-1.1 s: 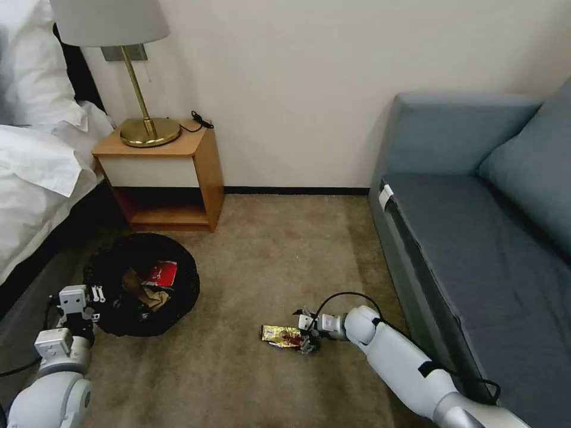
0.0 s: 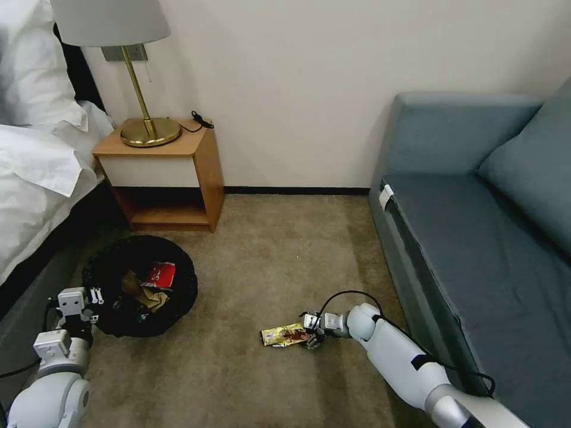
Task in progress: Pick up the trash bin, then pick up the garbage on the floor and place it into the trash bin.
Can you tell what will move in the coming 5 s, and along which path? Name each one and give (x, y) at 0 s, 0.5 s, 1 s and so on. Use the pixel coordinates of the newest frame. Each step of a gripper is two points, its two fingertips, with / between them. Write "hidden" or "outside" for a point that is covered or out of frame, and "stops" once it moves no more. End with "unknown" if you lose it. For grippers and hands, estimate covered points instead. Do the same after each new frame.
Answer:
trash bin with black liner: (140, 286) (144, 283) (145, 284) (153, 284) (164, 282) (174, 281) (176, 281) (173, 284) (175, 291) (178, 299) (184, 300)
gold foil snack wrapper: (285, 335) (283, 329) (282, 325) (251, 269) (209, 247) (178, 261) (179, 279) (179, 294) (185, 301) (190, 309) (195, 308)
robot's left gripper: (93, 274)/(94, 273) (96, 269)/(98, 268) (97, 271)/(99, 270) (108, 268)/(109, 268) (119, 268)/(121, 268) (127, 269)/(129, 269) (133, 270)/(135, 270) (118, 284)/(119, 283) (116, 306)/(117, 305) (133, 310)/(135, 308) (111, 296)/(133, 285)
robot's right gripper: (301, 316)/(300, 341) (298, 325)/(297, 334) (297, 326)/(297, 326) (264, 271)/(264, 271) (207, 243)/(207, 243) (189, 279)/(189, 279) (200, 280)/(191, 290) (233, 228)/(209, 243) (283, 227)/(258, 234) (297, 236)/(272, 241) (311, 231)/(286, 235)

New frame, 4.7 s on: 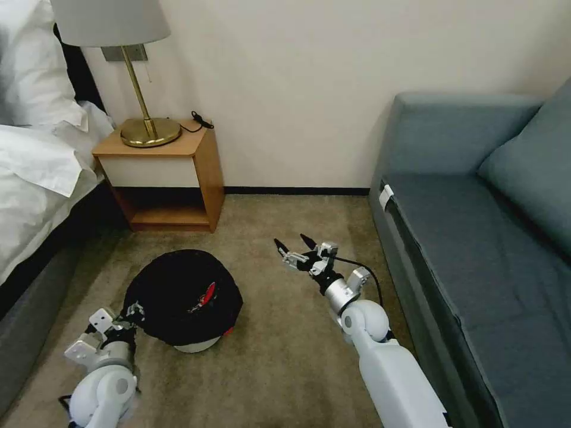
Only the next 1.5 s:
robot's left gripper: (130, 306)/(138, 298) (96, 287)/(130, 275) (88, 273)/(140, 271) (105, 297)/(158, 299)
robot's right gripper: (302, 236)/(277, 240) (319, 229)/(293, 232) (341, 242)/(313, 246) (355, 259)/(324, 261)

